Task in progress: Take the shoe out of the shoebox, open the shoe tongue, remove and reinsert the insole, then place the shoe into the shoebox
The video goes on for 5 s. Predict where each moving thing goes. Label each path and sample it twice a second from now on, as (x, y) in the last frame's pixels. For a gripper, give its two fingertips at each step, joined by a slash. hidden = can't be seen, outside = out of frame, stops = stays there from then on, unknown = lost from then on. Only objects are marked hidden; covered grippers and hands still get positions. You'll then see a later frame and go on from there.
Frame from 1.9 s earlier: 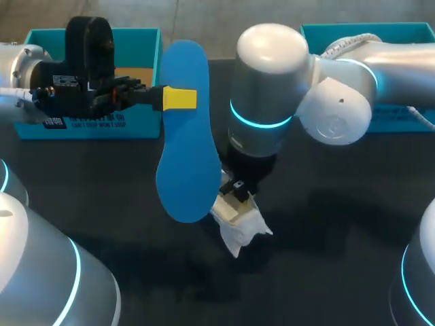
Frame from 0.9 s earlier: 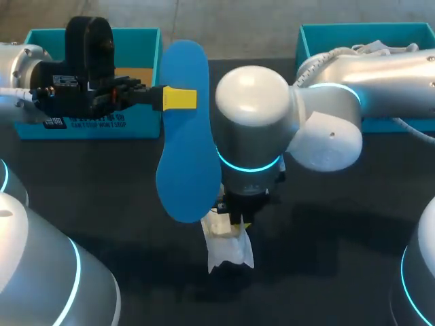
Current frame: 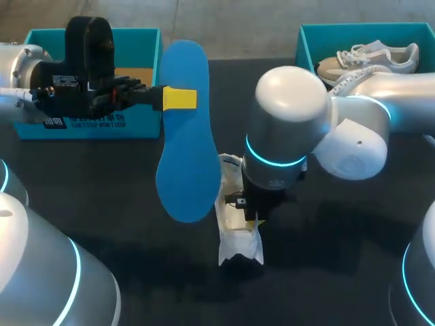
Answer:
robot's right gripper: (252, 223)/(253, 223) (243, 220)/(265, 220) (235, 208)/(273, 204) (249, 189)/(286, 183) (270, 172)/(303, 167) (283, 163)/(306, 164) (281, 153)/(294, 161) (272, 146)/(284, 156) (274, 142)/(282, 156) (269, 142)/(276, 159) (269, 137)/(275, 155)

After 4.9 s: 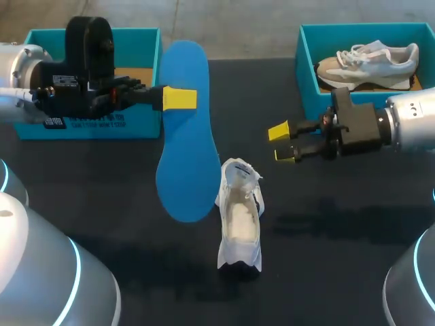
black and blue insole: (188, 134) (177, 111) (166, 88) (157, 69) (156, 64) (167, 81) (180, 106) (186, 120) (189, 131) (192, 137) (194, 137)
robot's left gripper: (197, 98)/(196, 98) (178, 66)/(177, 68) (165, 58)/(165, 61) (155, 60)/(155, 64) (158, 64)/(158, 67) (168, 89)/(169, 92) (190, 133)/(190, 134) (191, 144)/(192, 144) (194, 153)/(194, 154) (200, 154)/(200, 155) (200, 153)/(200, 154)
robot's right gripper: (269, 138)/(275, 155) (269, 137)/(275, 154) (269, 137)/(275, 154) (269, 137)/(275, 154) (269, 137)/(275, 154) (269, 137)/(275, 154) (269, 137)/(275, 154) (269, 137)/(275, 154) (269, 137)/(275, 154) (269, 137)/(275, 154) (249, 119)/(256, 140)

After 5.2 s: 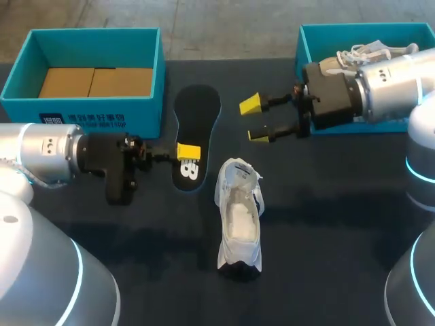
black and blue insole: (195, 137) (200, 137) (206, 138) (209, 139) (209, 141) (210, 141) (211, 141) (211, 137) (210, 135) (215, 140) (218, 143)
robot's left gripper: (200, 154)/(200, 155) (203, 155)/(203, 156) (215, 155)/(215, 156) (217, 159)/(217, 159) (217, 159)/(217, 160) (219, 159)/(219, 159) (220, 159)/(220, 159) (220, 159)/(220, 159) (220, 159)/(220, 160) (193, 151)/(194, 159) (164, 146)/(157, 155)
robot's right gripper: (240, 111)/(247, 134) (234, 111)/(242, 134) (215, 115)/(224, 138) (212, 123)/(215, 135) (211, 125)/(214, 135) (210, 127)/(213, 135) (210, 129)/(211, 133) (213, 130)/(214, 133) (213, 132)/(213, 133) (218, 138)/(218, 139) (219, 141)/(219, 142)

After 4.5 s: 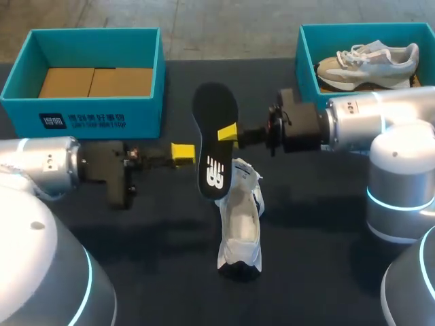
robot's left gripper: (193, 151)/(194, 159) (164, 146)/(157, 155) (159, 137)/(146, 147) (193, 97)/(164, 118) (216, 79)/(175, 95) (235, 79)/(187, 89) (232, 79)/(183, 80) (209, 100)/(162, 109) (181, 96)/(142, 116) (175, 98)/(151, 122) (158, 106)/(148, 134)

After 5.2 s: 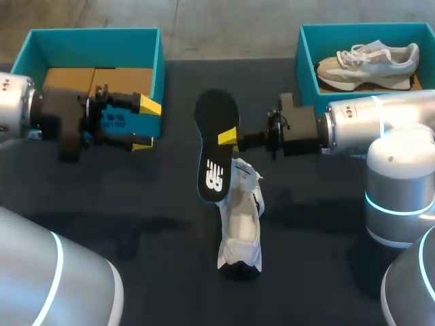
black and blue insole: (216, 143) (216, 143) (214, 147) (210, 150) (206, 154) (203, 156) (204, 156) (204, 156) (202, 158) (188, 172) (179, 201)
robot's left gripper: (160, 112)/(153, 141) (159, 108)/(162, 137) (170, 107)/(173, 138) (187, 112)/(189, 140) (199, 123)/(199, 139) (203, 125)/(204, 136) (208, 129)/(208, 135) (210, 131)/(210, 133) (211, 132)/(211, 134) (195, 146)/(195, 148) (193, 179)/(192, 181)
robot's right gripper: (218, 142)/(218, 143) (218, 142)/(219, 142) (216, 144)/(216, 145) (207, 152)/(207, 152) (205, 153)/(205, 154) (205, 153)/(205, 154) (205, 153)/(205, 154) (205, 153)/(206, 154) (205, 151)/(208, 161) (224, 156)/(237, 181) (251, 179)/(268, 201)

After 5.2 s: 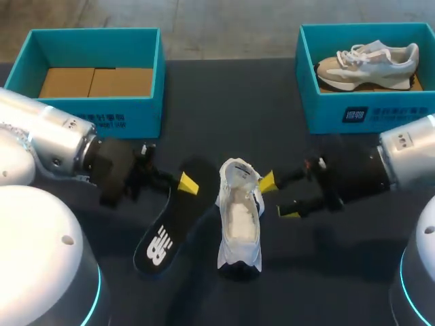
black and blue insole: (179, 215) (184, 228) (188, 240) (192, 253) (200, 257) (202, 259) (207, 256) (211, 253) (216, 250) stops
robot's left gripper: (196, 191)/(195, 193) (204, 218)/(203, 220) (205, 219)/(204, 221) (212, 232)/(211, 234) (220, 237)/(219, 239) (220, 238)/(220, 241) (225, 238)/(224, 241) (228, 236)/(227, 239) (232, 234)/(232, 236) stops
robot's right gripper: (259, 191)/(278, 212) (289, 209)/(307, 226) (295, 209)/(313, 223) (286, 233)/(303, 238) (268, 247)/(286, 245) (264, 250)/(284, 246) (262, 257)/(282, 239) (264, 258)/(284, 239) (264, 258)/(284, 240) (268, 259)/(287, 236) (268, 258)/(285, 233)

